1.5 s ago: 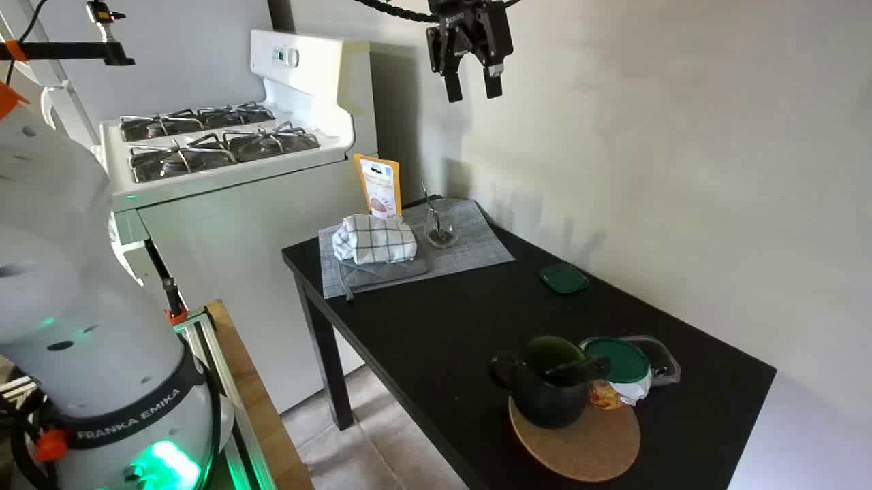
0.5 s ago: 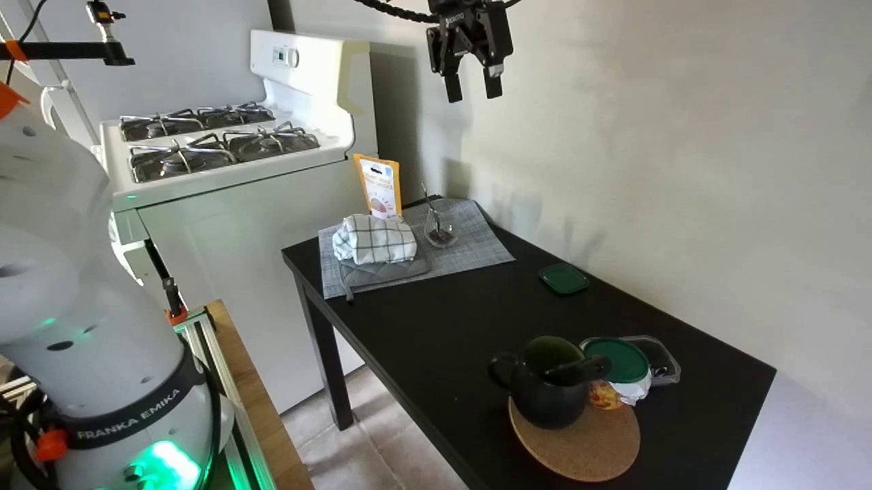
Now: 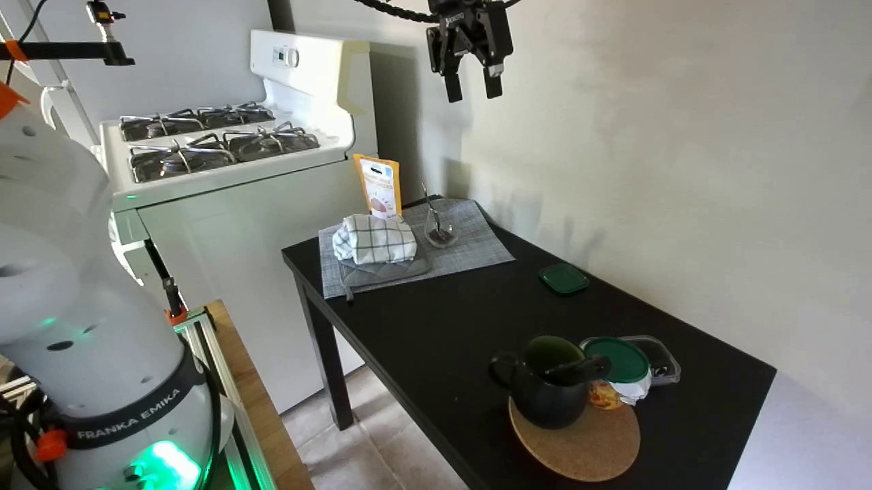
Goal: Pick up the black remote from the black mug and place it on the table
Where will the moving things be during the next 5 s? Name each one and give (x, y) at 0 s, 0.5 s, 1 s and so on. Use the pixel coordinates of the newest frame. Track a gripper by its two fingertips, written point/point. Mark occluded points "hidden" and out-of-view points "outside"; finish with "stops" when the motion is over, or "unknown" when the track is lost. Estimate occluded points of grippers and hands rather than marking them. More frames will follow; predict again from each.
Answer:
gripper: (497, 97)/(459, 102) (497, 97)/(459, 102) (497, 97)/(459, 102) (497, 97)/(459, 102) (498, 100)/(460, 105) (495, 157)/(457, 152) (479, 246)/(450, 221) (490, 315)/(464, 275) (527, 371)/(494, 310) (548, 379)/(513, 315) (605, 400)/(552, 331)

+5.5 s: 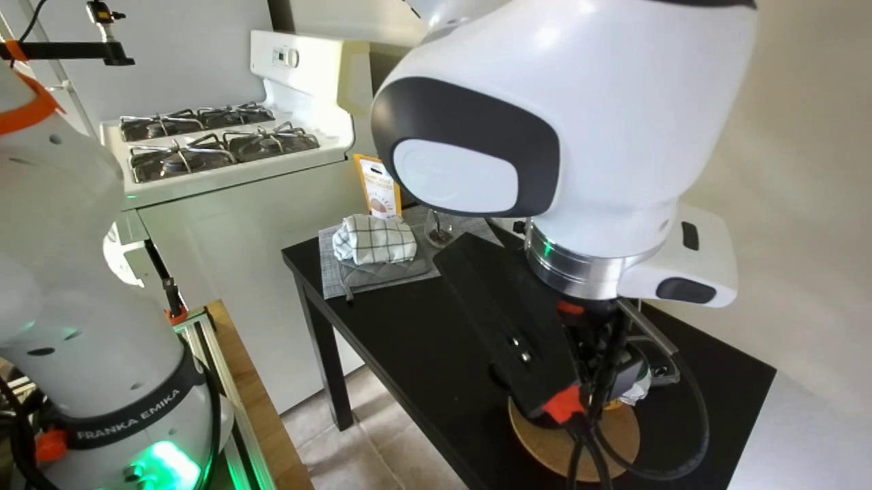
black remote: hidden hidden hidden hidden (573, 373) (589, 362) (604, 333) (556, 298) (557, 315) (636, 392) (689, 435)
black mug: (546, 382) (546, 382) (546, 382) (546, 382) (546, 383) (543, 385) (530, 383) (492, 342) (474, 333) (466, 331) (451, 327)
gripper: (584, 382)/(534, 317) (579, 406)/(533, 336) (595, 417)/(552, 345) (601, 408)/(571, 357) (598, 378)/(584, 357) (631, 374)/(612, 353) (660, 306)/(635, 288) (599, 283)/(582, 267) (585, 303)/(572, 285) (681, 417)/(666, 384) outside/(796, 471)

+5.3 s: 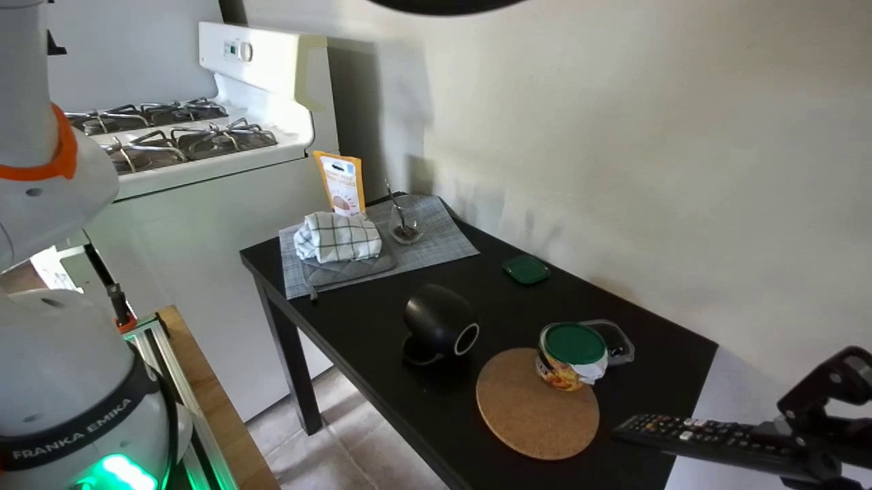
black remote: (706, 442) (706, 444) (707, 442) (718, 413) (714, 355) (679, 281) (653, 238) (615, 224) (537, 213) (509, 230) (499, 257)
gripper: outside outside/(834, 488) outside/(834, 489) outside/(831, 467) outside/(846, 385) (815, 321)/(792, 295) (742, 248)/(725, 228) (731, 245)/(715, 226) (609, 217)/(599, 202) (582, 258)/(574, 244) (559, 278)/(553, 264)

